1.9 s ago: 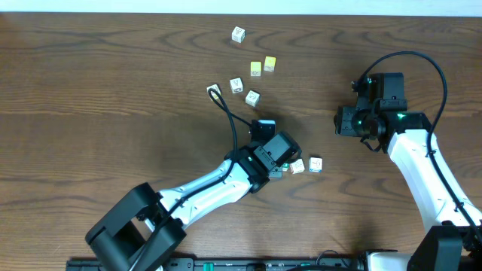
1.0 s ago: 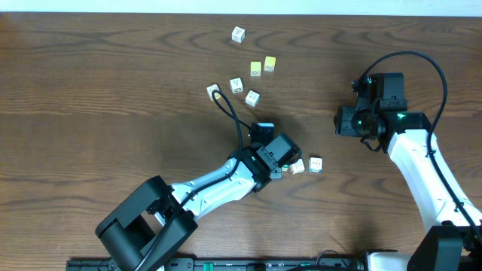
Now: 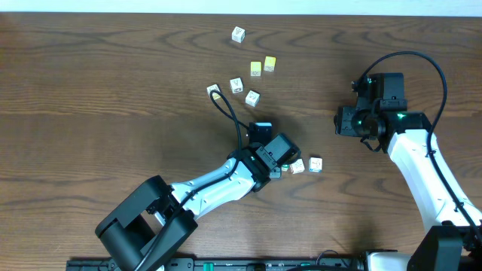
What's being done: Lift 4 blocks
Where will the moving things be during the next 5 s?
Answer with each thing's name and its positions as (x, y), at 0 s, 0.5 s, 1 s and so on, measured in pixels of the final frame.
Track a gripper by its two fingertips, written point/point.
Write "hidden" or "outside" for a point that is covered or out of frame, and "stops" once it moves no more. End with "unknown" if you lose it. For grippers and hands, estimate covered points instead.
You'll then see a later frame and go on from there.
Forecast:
white block with blue side: (316, 165) (316, 165) (316, 165) (316, 165) (316, 165) (316, 165) (316, 165) (313, 165) (311, 164) (309, 164) (305, 165)
robot's left gripper: (264, 153)/(285, 154) (266, 137)/(288, 140) (208, 119)/(231, 117) (202, 117)/(226, 114) stops
robot's right gripper: (336, 119)/(355, 121) (340, 119)/(351, 120) (345, 142)/(345, 142) (329, 171)/(329, 171) (318, 168)/(318, 168) (327, 151)/(327, 151) (333, 153)/(333, 153) (330, 160)/(330, 160) (324, 171)/(324, 171) (317, 168)/(317, 168) (311, 170)/(311, 170)

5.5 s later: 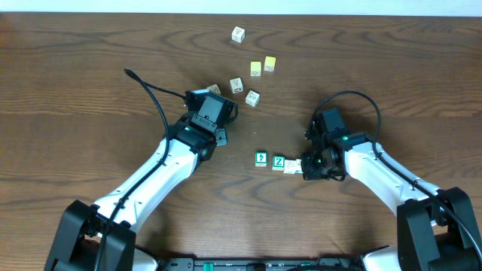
robot's left gripper: (201, 120)/(225, 117) (201, 120)/(225, 117) (201, 119)/(225, 116) (215, 113)/(238, 111) stops
robot's right gripper: (309, 172)/(309, 172) (302, 170)/(302, 170) (301, 169)/(301, 169) (302, 171)/(302, 171) (301, 184)/(301, 184) (290, 182)/(290, 182) (287, 179)/(287, 179) (286, 177)/(286, 177) (286, 177)/(286, 177) (286, 174)/(286, 174) (289, 185)/(289, 185)

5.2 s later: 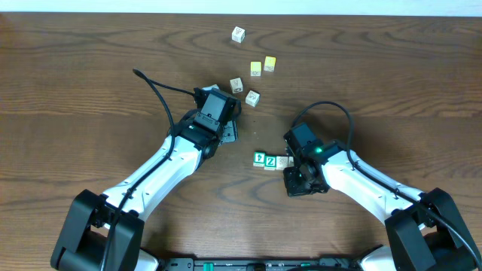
robot's left gripper: (215, 116)/(238, 114) (215, 115)/(238, 114) (215, 115)/(238, 114) (215, 115)/(238, 114) (215, 115)/(238, 114) (232, 101)/(245, 101) (239, 110)/(250, 111) (239, 110)/(251, 111) (244, 110)/(246, 111) (256, 116)/(257, 116) (262, 129)/(263, 129)
robot's right gripper: (296, 189)/(296, 189) (301, 179)/(301, 179) (308, 167)/(308, 167) (301, 162)/(301, 162) (299, 161)/(299, 161) (299, 161)/(299, 161) (301, 165)/(301, 165) (298, 166)/(298, 166) stops

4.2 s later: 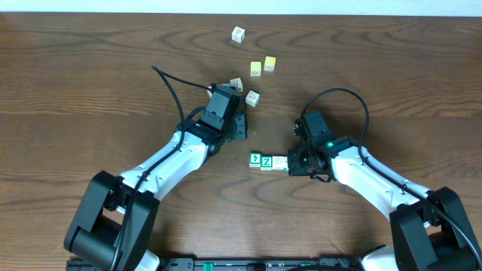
robot's left gripper: (246, 111)/(247, 111) (264, 123)/(265, 123) (261, 129)/(262, 130) (258, 135)/(259, 135) (258, 140)/(259, 140) (264, 144)/(265, 144) (264, 144)/(265, 144) (243, 130)/(244, 130) (244, 138)/(245, 138) (250, 142)/(251, 142) (246, 148)/(247, 148)

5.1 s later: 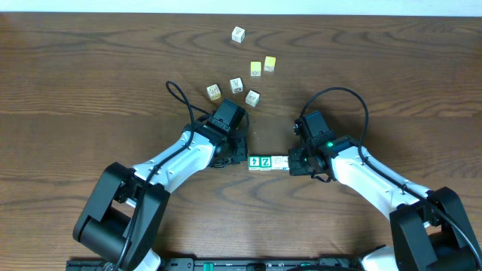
robot's left gripper: (246, 148)/(247, 147) (248, 147)/(249, 147) (258, 145)/(259, 145) (252, 151)/(253, 151) (246, 158)/(247, 158) (248, 158)/(249, 158) (253, 158)/(254, 158) (255, 155)/(256, 155) (256, 153)/(257, 153) (243, 161)/(244, 161) (248, 169)/(249, 169)

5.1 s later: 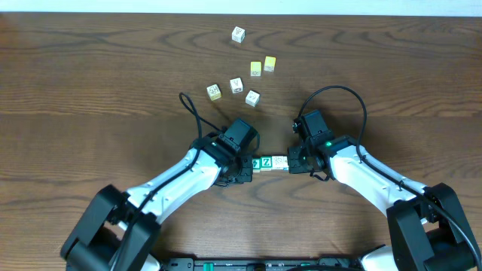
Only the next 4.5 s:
robot's left gripper: (251, 167)/(252, 167) (255, 165)/(256, 165) (259, 166)/(260, 167) (262, 165)/(263, 165) (261, 168)/(262, 168) (261, 168)/(262, 168) (261, 170)/(262, 170) (267, 174)/(268, 174) stops

